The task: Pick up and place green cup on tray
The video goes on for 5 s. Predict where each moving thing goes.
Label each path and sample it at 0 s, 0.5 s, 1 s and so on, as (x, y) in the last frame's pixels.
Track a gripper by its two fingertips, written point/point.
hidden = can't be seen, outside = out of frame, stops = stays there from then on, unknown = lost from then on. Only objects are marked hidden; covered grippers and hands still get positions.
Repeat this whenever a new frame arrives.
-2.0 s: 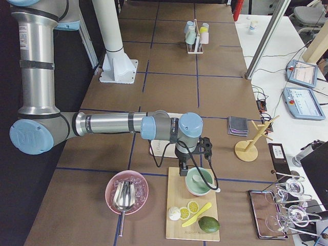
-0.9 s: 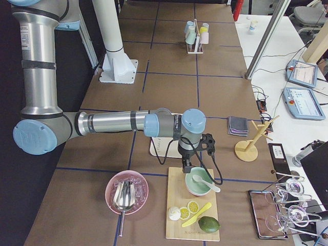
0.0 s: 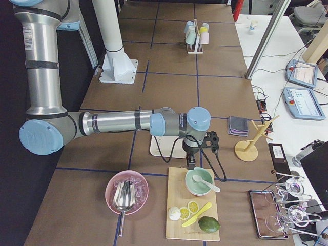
cream rectangular tray: (170, 135) (170, 135) (170, 135) (170, 135) (170, 135) (170, 135) (170, 135) (171, 136) (171, 135) (172, 131) (176, 121)
robot's right gripper: (187, 149)/(188, 167) (188, 144)/(187, 160) (178, 142)/(176, 157) (171, 145)/(169, 160) (167, 147)/(166, 161) (165, 150)/(164, 163) (164, 154)/(163, 163) (164, 156)/(164, 159) (165, 156)/(165, 157) (166, 153)/(166, 154) (169, 141)/(169, 142)

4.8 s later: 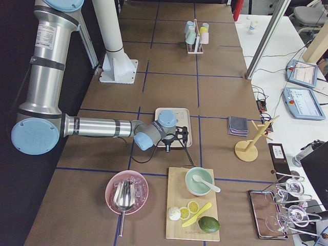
cream rectangular tray: (173, 128) (180, 109) (187, 90) (189, 75) (183, 69) (178, 69) (176, 71) (175, 73) stops
robot's right gripper: (168, 146)/(168, 147) (172, 131)/(172, 132) (181, 109)/(181, 110) (183, 89)/(183, 89) (175, 81)/(175, 82) (170, 83)/(169, 84) (170, 79)/(170, 84) (174, 74)/(172, 85) (181, 70)/(178, 81) (189, 73)/(187, 84) (193, 83)/(192, 94)

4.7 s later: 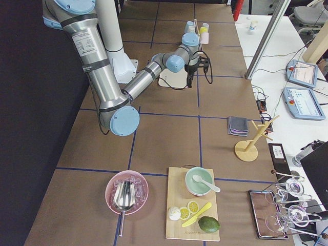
robot's left gripper: outside outside/(183, 0) outside (193, 1)/(185, 2) (190, 14)/(183, 10) (189, 24)/(183, 19) (188, 30)/(182, 25) (187, 37)/(181, 31) (190, 40)/(184, 35) (193, 38)/(187, 33) (194, 39)/(187, 34)
robot's right gripper: (192, 76)/(190, 87) (193, 86)/(193, 97) (194, 88)/(193, 99) (194, 88)/(193, 100) (193, 90)/(192, 101) stops

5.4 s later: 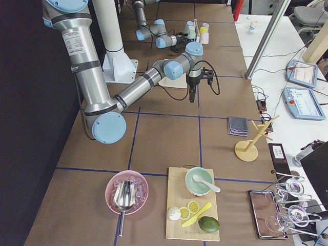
green cup: (191, 37) (191, 37) (191, 37) (192, 35) (193, 33) (193, 32) (193, 31) (193, 28) (192, 25) (190, 20) (188, 15)
robot's left gripper: (194, 39)/(188, 34) (194, 39)/(188, 35) (195, 39)/(189, 35) (195, 38)/(191, 34) (196, 35)/(192, 32) (197, 34)/(192, 31) (197, 33)/(192, 30) (196, 31)/(192, 28) (196, 26)/(191, 24) (197, 16)/(192, 15) (193, 10)/(188, 13)

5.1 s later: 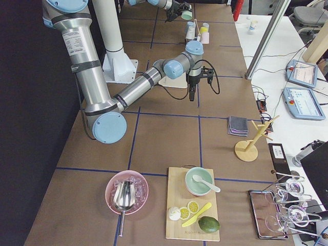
green cup: (187, 14) (185, 23) (182, 32) (180, 42) (179, 52) hidden hidden hidden hidden hidden hidden
robot's left gripper: (191, 11)/(186, 15) (186, 19)/(179, 26) (185, 29)/(179, 35) (185, 46)/(179, 51) (183, 55)/(177, 58) (181, 61)/(175, 64) (180, 64)/(174, 66) stops

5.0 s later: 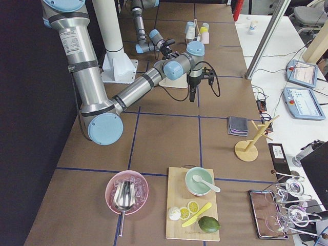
robot's left gripper: (181, 64)/(173, 67) (183, 58)/(174, 62) (189, 44)/(180, 48) (202, 25)/(194, 29) outside outside outside outside outside outside outside
robot's right gripper: (193, 90)/(192, 101) (194, 89)/(192, 100) (195, 88)/(193, 100) (197, 88)/(196, 101) (200, 99)/(200, 113) (201, 115)/(202, 130) (201, 130)/(204, 147) (194, 153)/(197, 172) (192, 157)/(195, 176) stops

